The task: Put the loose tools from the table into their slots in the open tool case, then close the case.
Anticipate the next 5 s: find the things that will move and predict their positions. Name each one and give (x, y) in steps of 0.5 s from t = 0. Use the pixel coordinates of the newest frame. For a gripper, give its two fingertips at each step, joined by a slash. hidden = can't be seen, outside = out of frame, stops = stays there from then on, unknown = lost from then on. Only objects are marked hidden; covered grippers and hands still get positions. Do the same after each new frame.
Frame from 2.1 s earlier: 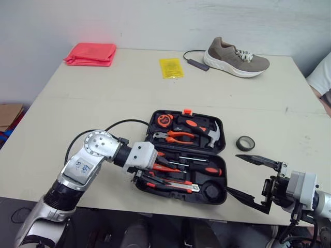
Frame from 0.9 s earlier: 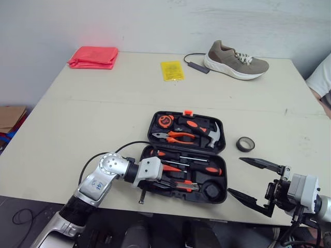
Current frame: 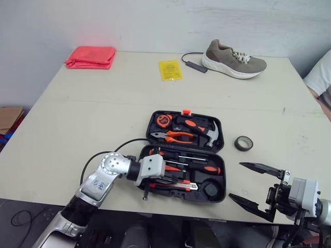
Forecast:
black tape roll: (244, 143) (244, 143) (244, 143) (244, 143) (244, 143) (244, 143) (236, 150) (220, 164) (217, 177) (214, 188) (215, 188)
left gripper: (179, 179)/(177, 182) (169, 175)/(161, 180) (91, 148)/(102, 159) (96, 118)/(111, 137) (150, 121)/(157, 147) (162, 127)/(167, 155) (161, 134)/(163, 165) (158, 142)/(157, 175) (158, 144)/(158, 176) stops
right gripper: (239, 163)/(229, 194) (274, 161)/(255, 187) outside (326, 141)/(299, 158) (266, 139)/(257, 159) (247, 140)/(243, 153) (234, 149)/(232, 157) (220, 165)/(218, 175) (217, 177)/(216, 187) (215, 185)/(216, 199) (215, 181)/(218, 205)

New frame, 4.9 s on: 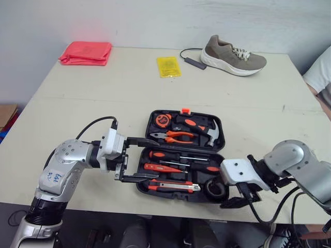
black tape roll: (216, 189) (214, 188) (214, 188) (214, 189) (214, 187) (214, 183) (215, 179) (215, 178) (215, 178) (215, 178) (214, 173)
black tool case: (183, 157) (183, 157) (183, 157) (183, 157) (183, 155) (183, 152) (184, 149) (184, 149) (184, 148) (184, 148) (185, 142)
left gripper: (160, 144)/(159, 176) (158, 145)/(156, 177) (149, 145)/(148, 166) (139, 146)/(139, 154) (133, 143)/(134, 146) (129, 136)/(133, 142) (125, 129)/(133, 138) (132, 126)/(138, 135) (142, 125)/(145, 132) (152, 124)/(152, 128) (151, 120)/(152, 124)
right gripper: (216, 179)/(220, 207) (209, 189)/(210, 197) (221, 177)/(221, 184) (232, 166)/(232, 170) (239, 156)/(238, 160) (241, 148)/(235, 156) (242, 140)/(233, 151) (235, 135)/(228, 145) (226, 132)/(222, 139) (216, 129)/(216, 133) (219, 126)/(218, 130)

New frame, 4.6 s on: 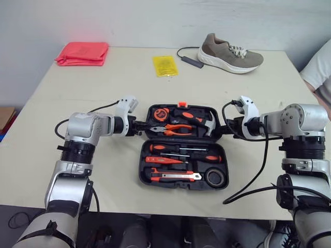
black tape roll: (215, 178) (214, 172) (212, 165) hidden hidden hidden hidden hidden hidden hidden hidden
black tool case: (184, 148) (185, 141) (186, 134) (185, 148) (185, 152) (186, 149) (182, 145) (184, 147) stops
left gripper: (154, 124)/(154, 128) (150, 119)/(151, 123) (147, 115)/(148, 119) (107, 124)/(118, 137) (134, 113)/(137, 118) (155, 122)/(155, 124) (151, 139)/(151, 142) (155, 130)/(155, 132) (179, 130)/(180, 133) (201, 137)/(201, 140) (200, 137)/(200, 140)
right gripper: (215, 129)/(215, 132) (221, 125)/(219, 129) (226, 122)/(224, 126) (249, 145)/(240, 156) (230, 179)/(227, 184) (219, 173)/(218, 176) (215, 143)/(214, 146) (229, 137)/(228, 139) (222, 139)/(221, 141) (212, 147)/(210, 149) (215, 150)/(214, 152)

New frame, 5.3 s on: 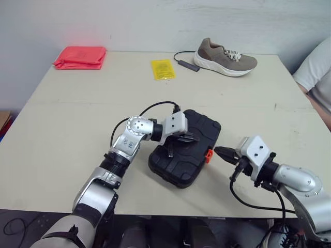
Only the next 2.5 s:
right gripper: (215, 148)/(214, 150) (216, 157)/(216, 159) (216, 163)/(215, 166) (208, 159)/(207, 162) (206, 154)/(205, 157) (216, 147)/(213, 151)

